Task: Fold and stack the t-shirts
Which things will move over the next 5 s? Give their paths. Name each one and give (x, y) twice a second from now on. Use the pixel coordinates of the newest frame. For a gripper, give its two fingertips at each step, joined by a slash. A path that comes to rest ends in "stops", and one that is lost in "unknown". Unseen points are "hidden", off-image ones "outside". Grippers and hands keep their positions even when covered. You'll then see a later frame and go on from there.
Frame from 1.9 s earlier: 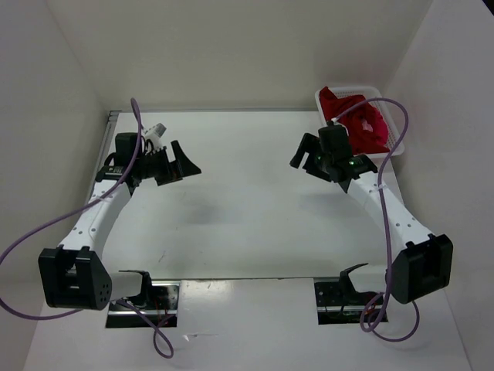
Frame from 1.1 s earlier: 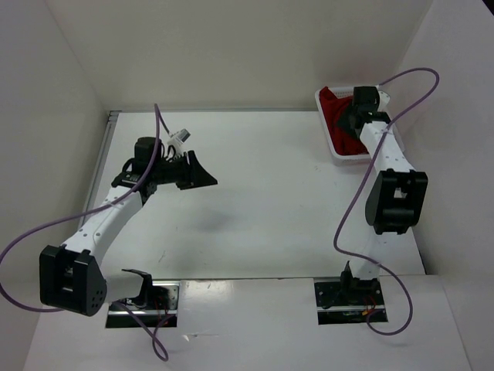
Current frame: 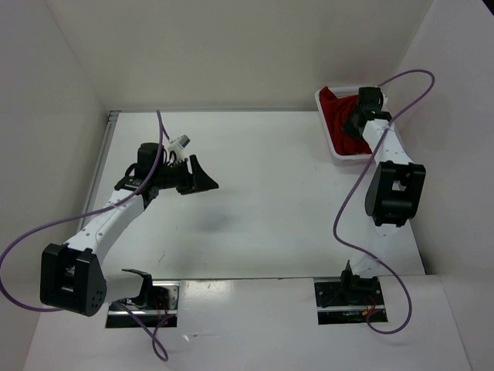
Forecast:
dark red t-shirt: (354, 124) (332, 87) (272, 170) (258, 211) (252, 204) (224, 174) (207, 157) stops
robot's left gripper: (209, 188)/(218, 185) (198, 177)/(208, 171) (174, 170)/(183, 159) (189, 186)/(203, 179) (215, 234)/(225, 233) (194, 161)/(194, 161) (164, 156)/(182, 146) (143, 203)/(151, 189) (145, 197)/(152, 184) (145, 181)/(153, 169) (160, 147)/(160, 147)
robot's right gripper: (348, 132)/(348, 132) (334, 8)/(334, 8) (298, 26)/(298, 26) (295, 119)/(295, 119) (311, 137)/(320, 144) (309, 169)/(314, 173) (300, 190)/(302, 191) (293, 189)/(298, 193) (286, 192)/(294, 198) (281, 190)/(281, 190) (299, 147)/(299, 147)

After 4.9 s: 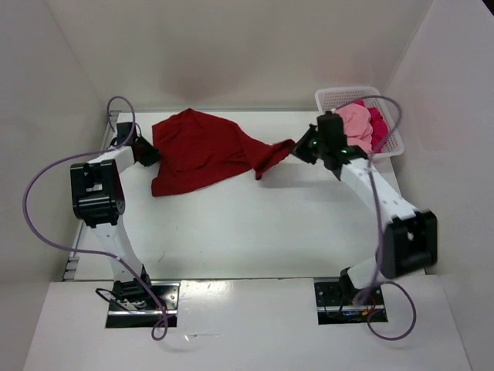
dark red t-shirt: (208, 152) (211, 164) (209, 165) (209, 165) (218, 143) (227, 122) (219, 112) (210, 102) (220, 96) (228, 140) (228, 173)
robot's left gripper: (161, 157)/(161, 157) (143, 134)/(144, 132) (136, 183)/(150, 166) (147, 194)/(150, 187) (146, 185)/(146, 185) (119, 89)/(119, 89) (79, 38)/(79, 38) (116, 76)/(116, 76) (90, 46)/(90, 46) (135, 170)/(135, 170) (139, 197)/(139, 197)
robot's right gripper: (290, 151)/(290, 151) (309, 208)/(309, 208) (306, 203)/(306, 203) (305, 202)/(305, 202) (306, 198)/(306, 198) (334, 85)/(334, 85) (391, 6)/(391, 6) (295, 58)/(295, 58) (340, 19)/(340, 19) (311, 202)/(311, 202) (313, 209)/(313, 209)

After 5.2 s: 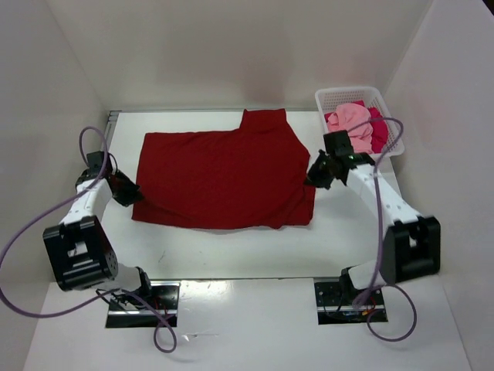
robot's left gripper: (142, 197)/(142, 197) (141, 184)/(141, 184) (127, 182)/(134, 170) (140, 213)/(144, 205) (144, 204)/(144, 204) (143, 225)/(151, 210) (181, 189)/(182, 189) (191, 202)/(193, 201) (190, 200)/(192, 199) (189, 199)/(192, 197) (203, 208)/(205, 207)
robot's right gripper: (305, 183)/(305, 183) (302, 151)/(302, 151) (296, 145)/(304, 150) (308, 191)/(316, 196) (311, 199)/(311, 199) (320, 198)/(327, 205) (283, 192)/(287, 194) (277, 196)/(282, 199) (271, 181)/(271, 181) (250, 160)/(260, 165) (278, 201)/(278, 201)

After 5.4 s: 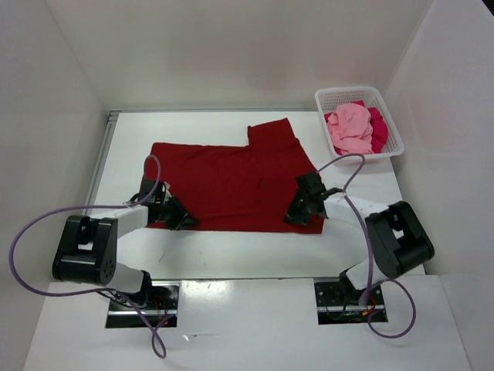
dark red t-shirt: (235, 184) (232, 197) (232, 197) (232, 197) (232, 197) (232, 197) (232, 197) (232, 197) (232, 197) (232, 197) (229, 203)
robot's left gripper: (196, 225)/(198, 223) (192, 187)/(195, 185) (143, 157)/(150, 150) (141, 161)/(148, 156) (145, 160)/(145, 160) (148, 161)/(148, 161) (149, 161)/(149, 161) (151, 160)/(151, 160) (150, 157)/(150, 157) (146, 152)/(146, 152) (139, 175)/(139, 175)
robot's right gripper: (285, 220)/(285, 220) (283, 207)/(284, 208) (264, 178)/(264, 178) (259, 174)/(260, 174) (262, 142)/(268, 144) (272, 121)/(281, 124) (278, 124)/(287, 127) (281, 126)/(282, 126) (282, 122)/(282, 122) (292, 124)/(292, 124) (304, 164)/(304, 164)

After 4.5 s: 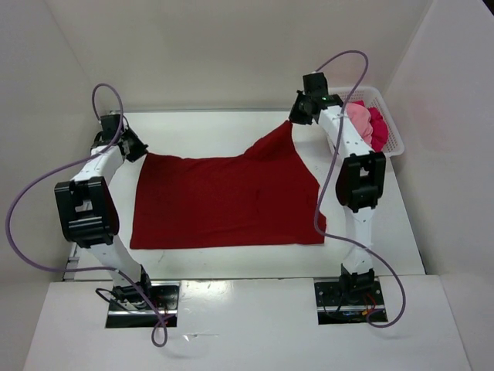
dark red t-shirt: (232, 197) (229, 203) (229, 212) stops
robot's left gripper: (146, 151)/(146, 151) (140, 171)/(140, 171) (133, 180)/(133, 180) (131, 194)/(133, 192) (158, 180)/(163, 177) (168, 201)/(173, 197) (168, 200)/(173, 196) (168, 199)/(173, 195) (169, 197)/(173, 193) (165, 191)/(170, 187) (166, 190)/(171, 186)
robot's right gripper: (291, 121)/(291, 121) (302, 161)/(302, 161) (314, 192)/(314, 192) (315, 200)/(319, 202) (284, 181)/(288, 182) (269, 181)/(279, 183) (267, 184)/(274, 185) (270, 188)/(273, 188) (269, 201)/(269, 201) (261, 225)/(271, 226) (285, 217)/(285, 217)

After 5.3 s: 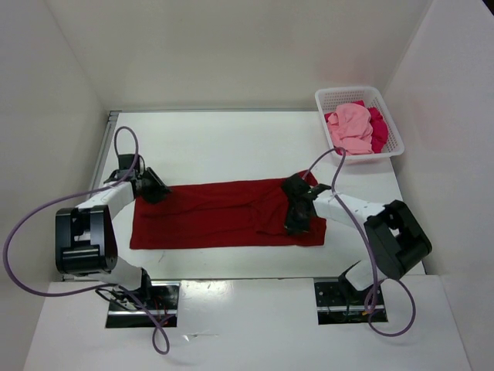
dark red t-shirt: (229, 214) (228, 211) (221, 198) (211, 182) (211, 182) (210, 178) (212, 176) (212, 175) (236, 178) (240, 179) (242, 179)
robot's left gripper: (166, 196)/(171, 191) (149, 205)/(153, 199) (174, 192)/(179, 189) (201, 193)/(205, 191) (179, 183)/(179, 183) (183, 192)/(184, 191) (185, 186)/(190, 183) (181, 186)/(187, 182) (187, 196)/(193, 192) (201, 233)/(209, 229) (199, 248)/(204, 245)
robot's right gripper: (288, 234)/(288, 234) (291, 201)/(291, 201) (271, 160)/(271, 160) (253, 137)/(261, 140) (284, 160)/(284, 160) (273, 138)/(273, 139) (256, 169)/(267, 173) (220, 206)/(226, 208) (261, 202)/(262, 202) (272, 229)/(281, 234) (269, 248)/(275, 252)

